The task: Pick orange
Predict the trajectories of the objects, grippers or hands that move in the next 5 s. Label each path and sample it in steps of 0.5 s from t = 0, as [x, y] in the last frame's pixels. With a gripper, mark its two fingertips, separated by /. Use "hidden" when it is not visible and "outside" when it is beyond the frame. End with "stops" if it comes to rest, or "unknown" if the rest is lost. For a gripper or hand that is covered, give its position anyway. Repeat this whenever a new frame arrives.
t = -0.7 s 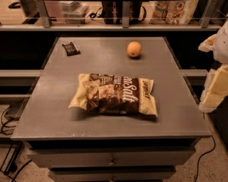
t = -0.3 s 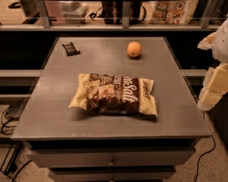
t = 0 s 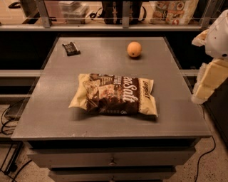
orange: [134, 49] [134, 49] [134, 49] [134, 49] [134, 49] [134, 49] [134, 49] [134, 50] [133, 51] [132, 49] [131, 43]
robot gripper: [196, 101]/[193, 43] [185, 83]/[187, 32] [175, 73]/[182, 27] [167, 68]/[177, 25] [159, 62]/[173, 22] [146, 59]/[160, 26] [136, 59]/[149, 29] [130, 60]/[142, 34] [128, 60]/[137, 41] [127, 58]/[133, 44] [126, 51]/[131, 37]

